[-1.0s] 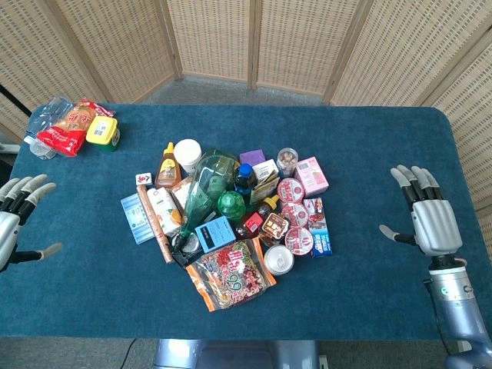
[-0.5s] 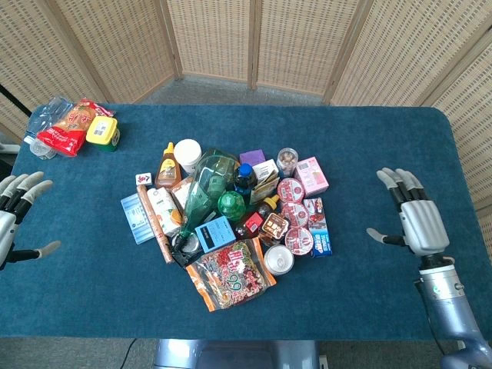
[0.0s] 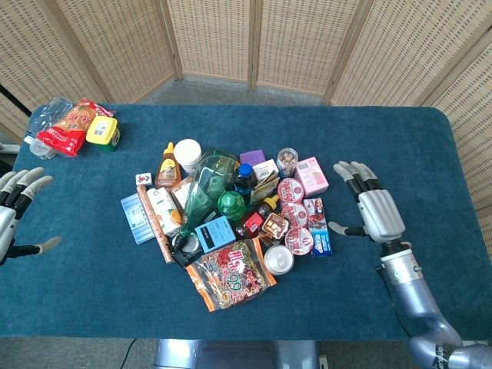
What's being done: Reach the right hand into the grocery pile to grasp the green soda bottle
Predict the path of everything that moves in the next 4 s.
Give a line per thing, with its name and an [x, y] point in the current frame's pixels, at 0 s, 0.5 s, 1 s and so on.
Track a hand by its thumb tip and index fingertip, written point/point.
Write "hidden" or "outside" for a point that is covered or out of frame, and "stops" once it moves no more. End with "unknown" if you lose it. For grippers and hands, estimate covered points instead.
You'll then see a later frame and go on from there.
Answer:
small green soda bottle: [231, 206] [231, 206] [231, 206] [231, 206] [231, 206] [231, 206] [234, 211] [234, 203] [231, 194]
left robot hand: [61, 238]/[52, 178] [57, 236]/[47, 176] [52, 232]/[41, 172] [48, 231]/[35, 172] [48, 231]/[35, 172] [45, 229]/[30, 171] [45, 229]/[30, 171] [49, 232]/[36, 174] [52, 234]/[41, 176]
right robot hand: [329, 224]/[334, 165] [299, 224]/[299, 166] [274, 221]/[267, 165] [251, 228]/[239, 171] [228, 229]/[210, 175] [223, 222]/[208, 175] [220, 224]/[219, 204] [218, 218]/[218, 195] [213, 211]/[211, 188]

